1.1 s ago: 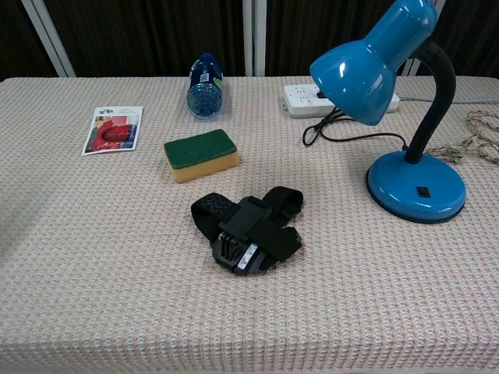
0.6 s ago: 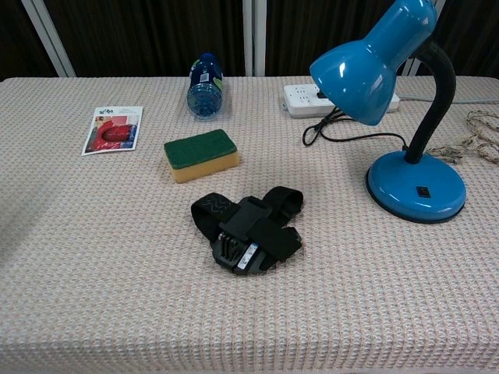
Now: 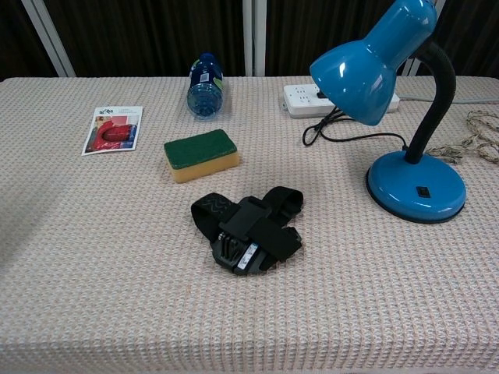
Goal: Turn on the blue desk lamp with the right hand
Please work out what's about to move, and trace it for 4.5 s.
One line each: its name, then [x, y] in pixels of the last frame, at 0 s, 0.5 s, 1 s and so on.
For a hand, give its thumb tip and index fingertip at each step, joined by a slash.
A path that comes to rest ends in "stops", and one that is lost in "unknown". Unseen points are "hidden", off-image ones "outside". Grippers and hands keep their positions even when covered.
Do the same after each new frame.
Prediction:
right robot hand: outside outside [497, 185]/[483, 152] [493, 200]/[454, 168] [484, 216]/[427, 185] [478, 224]/[421, 192] [477, 231]/[420, 194] [479, 235]/[420, 197] [487, 237]/[424, 199] [497, 240]/[436, 199]

